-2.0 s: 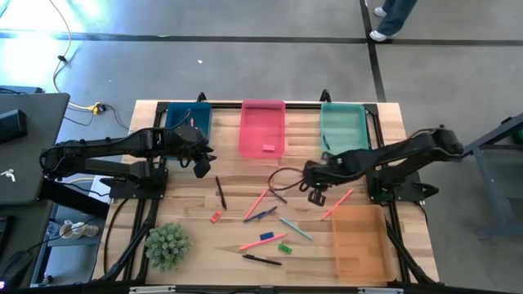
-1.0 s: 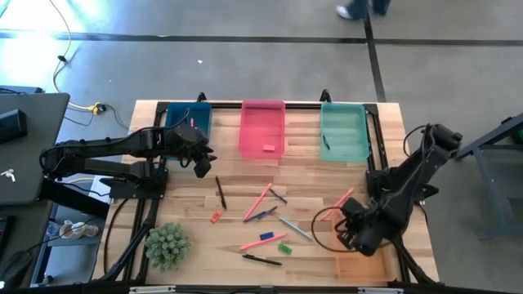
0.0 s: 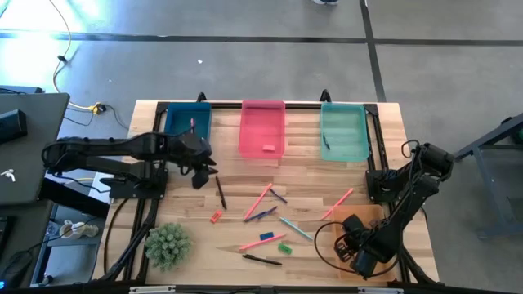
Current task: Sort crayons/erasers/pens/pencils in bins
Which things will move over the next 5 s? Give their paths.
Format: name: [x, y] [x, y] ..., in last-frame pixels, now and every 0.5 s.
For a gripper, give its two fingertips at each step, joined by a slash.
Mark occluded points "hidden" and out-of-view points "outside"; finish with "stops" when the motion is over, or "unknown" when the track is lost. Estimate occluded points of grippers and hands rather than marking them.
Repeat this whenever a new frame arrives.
robot's left gripper: [217, 167]/[218, 173] [216, 181]/[218, 188] [215, 183]/[218, 189] [211, 181]/[215, 185] [211, 194]/[217, 199] [210, 206]/[218, 212] [213, 211]/[220, 216] [213, 215]/[220, 221] [211, 212]/[215, 216] [214, 213]/[216, 215] [232, 197]/[235, 199]
robot's right gripper: [348, 241]/[351, 239] [343, 236]/[348, 233] [333, 204]/[338, 201] [336, 169]/[341, 166] [337, 158]/[342, 154] [339, 154]/[344, 149] stops

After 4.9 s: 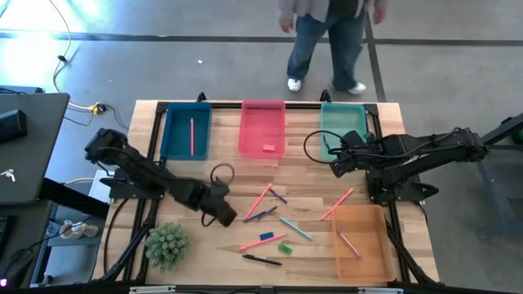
orange eraser: hidden [247, 166] [252, 133] [256, 116] [257, 114] hidden hidden hidden [257, 137] stops
robot's left gripper: [226, 204]/[229, 206] [247, 164]/[249, 166] [252, 133]/[254, 135] [257, 112]/[258, 113] [259, 120]/[261, 121] [257, 131]/[259, 132] [255, 133]/[258, 135] [252, 122]/[258, 126] [245, 104]/[250, 108] [239, 109]/[244, 113] [238, 109]/[243, 114]
robot's right gripper: [336, 153]/[341, 149] [331, 151]/[335, 148] [332, 139]/[338, 137] [335, 126]/[340, 123] [332, 111]/[337, 107] [338, 99]/[343, 95] [334, 100]/[339, 97] [329, 107]/[333, 103] [341, 143]/[342, 138] [348, 156]/[348, 151] [352, 180]/[350, 175]

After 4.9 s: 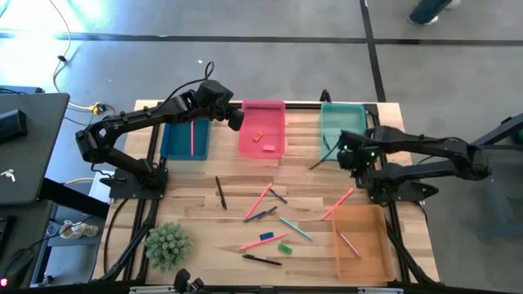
pink pen: [337, 204] [337, 204] [337, 204] [337, 204] [337, 204] [337, 204] [335, 203] [334, 201] [324, 194] [307, 184] [286, 162]
robot's left gripper: [238, 109]/[243, 114] [238, 110]/[243, 114] [238, 110]/[243, 114] [238, 109]/[243, 114] [240, 112]/[245, 117] [240, 112]/[245, 117] [240, 112]/[245, 117] [238, 116]/[242, 121] [231, 116]/[235, 121] [228, 111]/[231, 116] [231, 113]/[233, 121]
robot's right gripper: [351, 178]/[350, 172] [354, 188]/[351, 182] [354, 190]/[351, 185] [350, 194]/[346, 189] [342, 201]/[338, 196] [343, 203]/[339, 198] [340, 198]/[338, 197] [338, 198]/[338, 197] [326, 194]/[326, 194] [310, 186]/[310, 186] [287, 166]/[287, 166]

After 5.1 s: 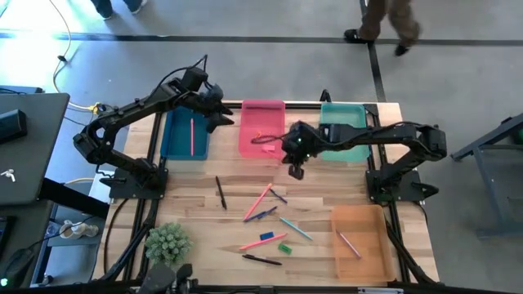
pink pen: [281, 157] [265, 136] [263, 134] [264, 133] [264, 132] [258, 126] [232, 116] [214, 122] [195, 128] [196, 132] [200, 135]
robot's left gripper: [233, 115]/[234, 123] [247, 122]/[245, 131] [257, 120]/[254, 130] [258, 122]/[257, 128] [258, 122]/[258, 122] [256, 115]/[256, 116] [225, 103]/[225, 104] [195, 108]/[195, 109] [195, 117]/[195, 117] [197, 122]/[197, 122] [196, 121]/[198, 122]
robot's right gripper: [282, 161]/[282, 161] [268, 142]/[268, 142] [266, 137]/[266, 137] [265, 134]/[265, 134] [265, 135]/[265, 134] [267, 130]/[269, 122] [271, 121]/[274, 113] [272, 117]/[276, 109] [273, 118]/[276, 110] [275, 120]/[278, 113] [274, 128]/[277, 120]

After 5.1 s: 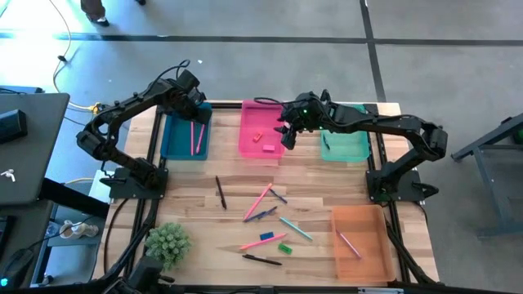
robot's left gripper: [196, 120]/[199, 121] [197, 106]/[201, 108] [205, 100]/[207, 103] [209, 122]/[212, 125] stops
robot's right gripper: [274, 129]/[277, 121] [270, 141]/[273, 133] [275, 147]/[280, 139] [278, 181]/[283, 174] [278, 196]/[284, 190] [277, 198]/[283, 193] [276, 201]/[280, 196] [285, 198]/[290, 194] [290, 196]/[291, 195] [292, 196]/[292, 196] [295, 181]/[295, 180]

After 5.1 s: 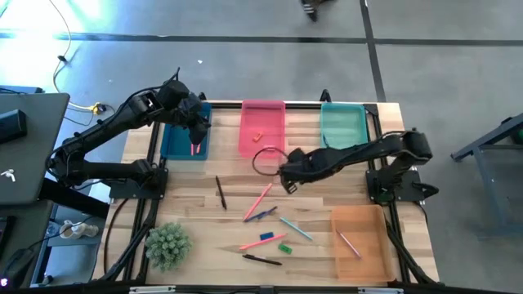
robot's left gripper: [209, 122]/[211, 126] [209, 122]/[211, 125] [213, 116]/[215, 119] [220, 103]/[222, 106] [233, 93]/[235, 96] [237, 97]/[240, 100] [231, 119]/[233, 121] [222, 136]/[225, 138] [221, 156]/[225, 158] [213, 173]/[217, 173] [215, 182]/[220, 182]
robot's right gripper: [299, 172]/[300, 172] [325, 135]/[325, 134] [353, 117]/[353, 117] [340, 133]/[340, 133] [336, 137]/[336, 137] [336, 144]/[336, 144] [333, 144]/[337, 143] [335, 129]/[341, 128] [327, 116]/[333, 115] [323, 119]/[328, 115] [322, 118]/[327, 114]

